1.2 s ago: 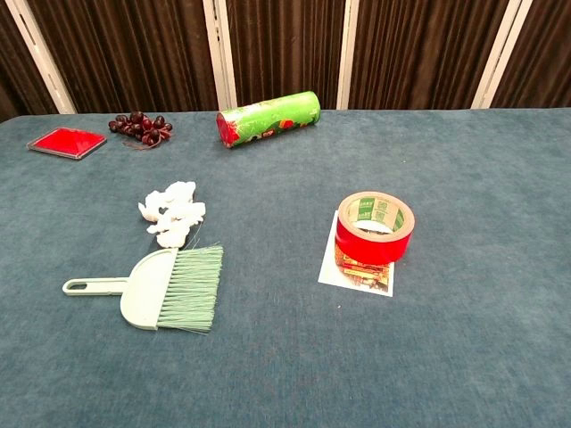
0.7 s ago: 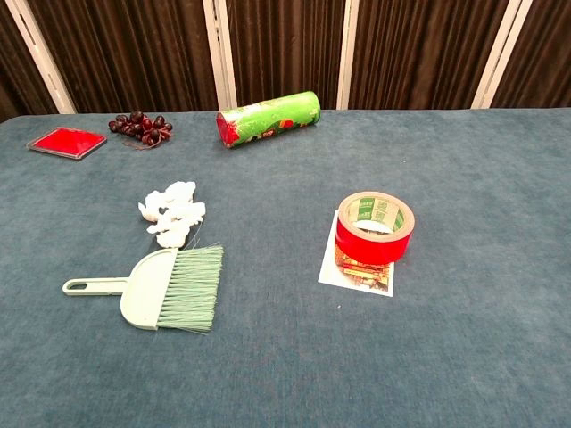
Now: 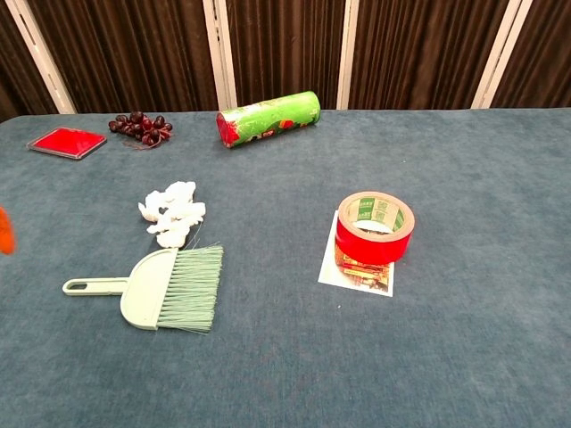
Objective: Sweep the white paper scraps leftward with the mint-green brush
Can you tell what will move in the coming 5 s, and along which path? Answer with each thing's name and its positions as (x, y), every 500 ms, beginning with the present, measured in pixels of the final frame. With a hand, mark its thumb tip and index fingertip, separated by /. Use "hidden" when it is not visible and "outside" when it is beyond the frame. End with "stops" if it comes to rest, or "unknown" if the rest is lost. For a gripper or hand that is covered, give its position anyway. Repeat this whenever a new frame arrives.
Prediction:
mint-green brush: (159, 289) (159, 289) (159, 288) (172, 247) (193, 219) (155, 202) (38, 145) (128, 160) (164, 203) (34, 173) (59, 146)
crumpled white paper scrap: (178, 194) (178, 194) (178, 194) hidden (178, 194) (178, 194) (178, 194) (178, 194) (178, 194) (143, 184) (133, 183)
small white paper scrap: (152, 206) (152, 206) (152, 206) hidden (152, 206) hidden (152, 206) (152, 206) hidden (103, 192) (81, 197)
large white paper scrap: (178, 216) (178, 216) (178, 216) hidden (178, 218) (177, 217) (155, 233) (147, 239) (147, 239) (110, 228) (112, 233)
small white paper wad: (172, 236) (172, 236) (172, 236) hidden (179, 241) (171, 235) (118, 218) (101, 216) stops
robot hand with orange fingertips: (0, 292)/(7, 251) (81, 300)/(97, 269) (113, 298)/(124, 273) (125, 246)/(135, 225) (150, 208)/(159, 190) (114, 193)/(123, 178) outside (115, 158)/(123, 140) (124, 194)/(132, 179) outside (26, 136)/(34, 119)

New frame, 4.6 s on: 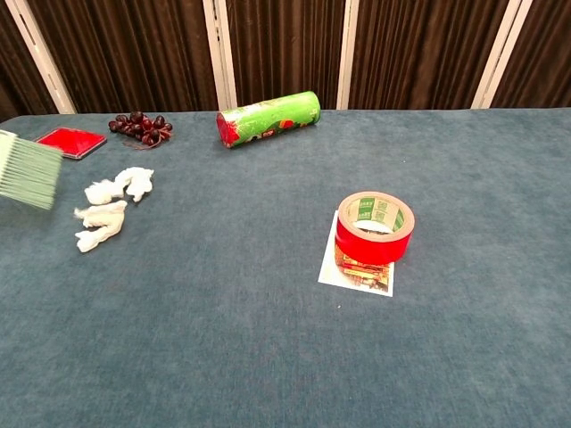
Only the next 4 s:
mint-green brush: (1, 163) (73, 142) (121, 224) (27, 181) (61, 145) (105, 170) (48, 166) (2, 151) (69, 244)
crumpled white paper scrap: (135, 182) (133, 183) (133, 183) (133, 183) (133, 183) hidden (50, 178) stops
small white paper scrap: (103, 192) (75, 198) (75, 198) (75, 198) (75, 198) (75, 198) (52, 196) (22, 199) (12, 197)
large white paper scrap: (101, 225) (114, 235) (114, 235) (79, 210) (86, 226) (92, 235) stops
robot hand with orange fingertips: outside (26, 136)/(34, 119) (77, 214)/(87, 197) outside (30, 136)/(37, 120) (64, 165)/(69, 150) outside outside (39, 310)/(68, 259)

